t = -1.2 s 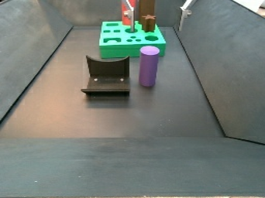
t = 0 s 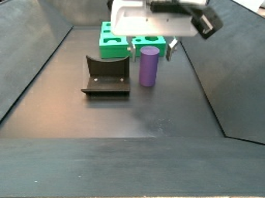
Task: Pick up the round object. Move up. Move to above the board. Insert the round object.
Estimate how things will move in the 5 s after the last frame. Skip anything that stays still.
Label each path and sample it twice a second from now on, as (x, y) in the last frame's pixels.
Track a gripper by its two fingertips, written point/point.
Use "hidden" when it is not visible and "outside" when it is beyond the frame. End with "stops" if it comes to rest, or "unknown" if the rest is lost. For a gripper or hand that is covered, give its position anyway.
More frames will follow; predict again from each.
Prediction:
purple cylinder: (149, 67) (150, 66) (152, 65) (153, 65) (162, 44) (170, 22) hidden hidden hidden hidden hidden
gripper: (136, 61)/(165, 60) (144, 64)/(156, 63) (145, 63)/(158, 62) (146, 61)/(159, 61) (148, 43)/(161, 43) (161, 18)/(176, 19) outside outside outside outside outside

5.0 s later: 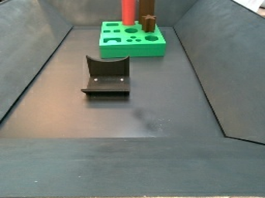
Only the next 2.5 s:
purple cylinder: hidden (144, 0) (136, 1) (133, 5) (131, 11) (131, 16)
gripper: outside outside outside (124, 1)/(135, 1) (124, 7)/(134, 7) (125, 14)/(135, 14)

